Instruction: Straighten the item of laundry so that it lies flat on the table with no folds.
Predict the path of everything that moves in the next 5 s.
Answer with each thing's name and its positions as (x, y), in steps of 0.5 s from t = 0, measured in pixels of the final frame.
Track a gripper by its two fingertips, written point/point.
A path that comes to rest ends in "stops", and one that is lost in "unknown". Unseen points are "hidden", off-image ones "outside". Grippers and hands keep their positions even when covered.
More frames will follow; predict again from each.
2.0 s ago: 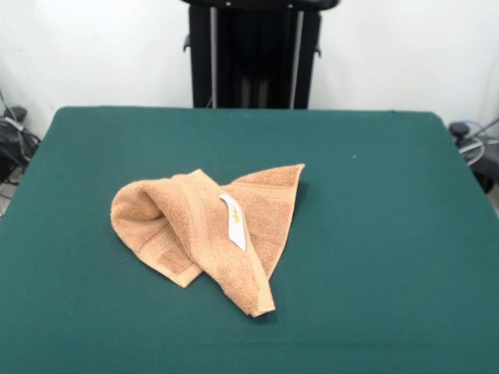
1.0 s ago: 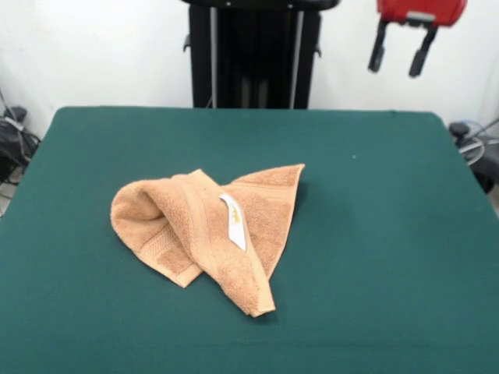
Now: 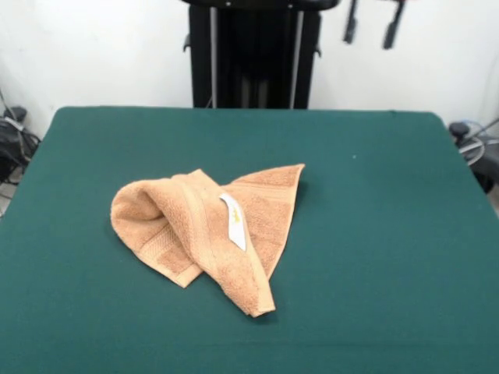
gripper: (380, 49)/(351, 45) (334, 88)/(307, 82) (357, 109)/(331, 104) (349, 101)/(323, 93) (328, 96)/(301, 86) (318, 96)/(291, 85) (325, 100)/(299, 88) (314, 104)/(289, 92) (307, 106)/(282, 94) (334, 103)/(310, 92) (347, 93)/(323, 82)

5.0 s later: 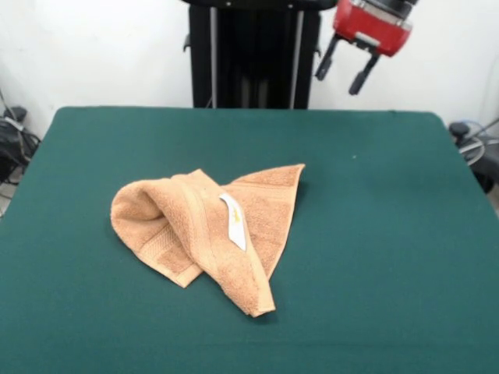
gripper: (347, 93)/(323, 82) (325, 101)/(302, 90) (316, 111)/(294, 99) (309, 116)/(287, 104) (303, 122)/(282, 110) (306, 134)/(284, 123) (312, 147)/(290, 135) (317, 163)/(295, 151) (316, 166)/(294, 153) (323, 160)/(302, 148) (306, 169)/(285, 157)

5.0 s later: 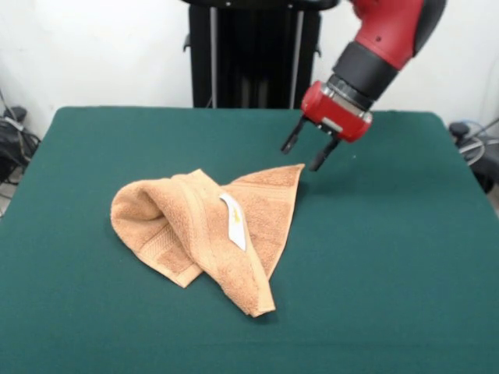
gripper: (306, 169)/(285, 157) (303, 175)/(284, 163) (314, 173)/(295, 160) (312, 174)/(293, 160) (308, 174)/(289, 160) (300, 178)/(281, 164) (293, 185)/(275, 170) (284, 188)/(265, 173) (280, 183)/(272, 177) (274, 182)/(274, 182) (277, 187)/(277, 187)

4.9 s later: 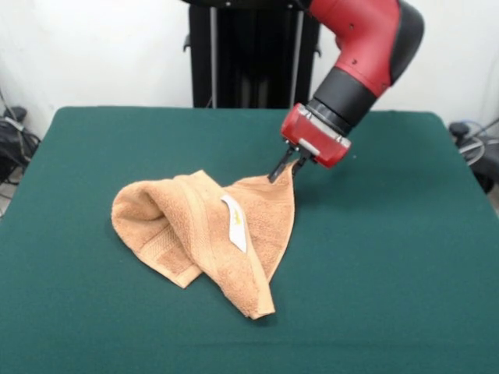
orange towel: (214, 231) (220, 230) (235, 230) (253, 223) (307, 185) (358, 152) (405, 133) (431, 133) (424, 132) (418, 125) (395, 144)
gripper: (274, 185)/(274, 185) (285, 179)/(285, 179) (302, 174)/(302, 174) (316, 164)/(316, 164) (355, 120)/(355, 120) (382, 75)/(382, 75) (418, 35)/(418, 35) (440, 17)/(440, 17) (446, 10)/(446, 10) outside (419, 9)/(419, 9)

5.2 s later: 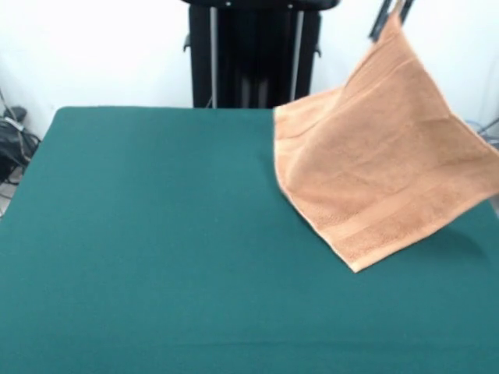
orange towel: (380, 158) (370, 161) (365, 170) (370, 177) (371, 178) (371, 178) (373, 176) stops
gripper: (376, 50)/(376, 50) (367, 70)/(367, 70) (338, 92)/(338, 92) (330, 104)/(330, 104) (338, 107)/(338, 107) (332, 104)/(332, 104) (352, 99)/(352, 99) (345, 104)/(345, 104) (340, 114)/(340, 114) (342, 105)/(342, 105) (353, 103)/(353, 103)

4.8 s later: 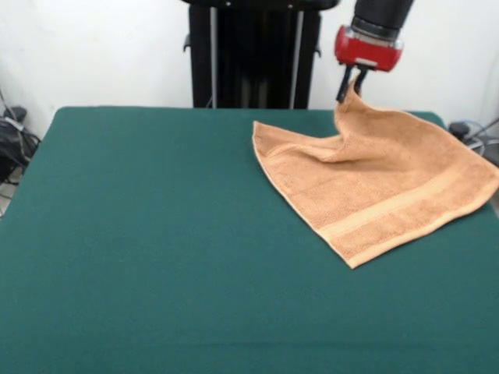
orange towel: (377, 177) (377, 176) (377, 175) (376, 173) (371, 167) (366, 166) (357, 176) (349, 182) (344, 182) stops
gripper: (344, 104)/(344, 104) (358, 102)/(358, 102) (361, 102)/(361, 102) (367, 97)/(367, 97) (368, 75)/(368, 75) (339, 86)/(339, 86) (326, 109)/(326, 109) (324, 109)/(324, 109) (326, 108)/(326, 108) (334, 106)/(334, 106) (342, 108)/(342, 108)

